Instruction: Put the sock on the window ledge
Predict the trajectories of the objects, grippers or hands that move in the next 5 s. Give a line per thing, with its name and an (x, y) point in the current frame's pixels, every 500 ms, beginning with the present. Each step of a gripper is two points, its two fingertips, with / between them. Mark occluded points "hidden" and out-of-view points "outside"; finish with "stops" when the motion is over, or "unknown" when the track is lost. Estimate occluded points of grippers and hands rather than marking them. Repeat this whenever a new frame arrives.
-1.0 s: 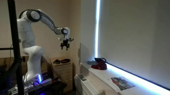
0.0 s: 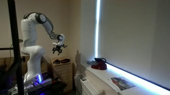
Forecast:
gripper: (59, 55)/(54, 54) (55, 54)/(50, 53) (54, 55)/(49, 55) (54, 56)/(50, 56) (54, 56)/(51, 56) (55, 58)/(53, 57) (56, 60)/(56, 59) (56, 62)/(56, 60) (56, 62)/(56, 61) (56, 62)/(56, 62) (56, 58)/(56, 58)

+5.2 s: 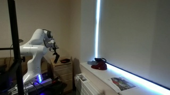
black sock: (56, 58) (60, 51) (63, 47) (64, 47) (69, 47) (77, 49) (81, 50) (86, 52) (89, 58) (93, 62) (96, 62)
gripper: (56, 54)/(56, 54) (58, 46)/(58, 46) (63, 42)/(63, 42) (63, 42)/(63, 42) (70, 43)/(70, 43) (77, 43)/(77, 43) (83, 45)/(83, 45) (90, 46)/(90, 46) (91, 53)/(91, 53) (95, 57)/(96, 57) (96, 58)/(97, 58)

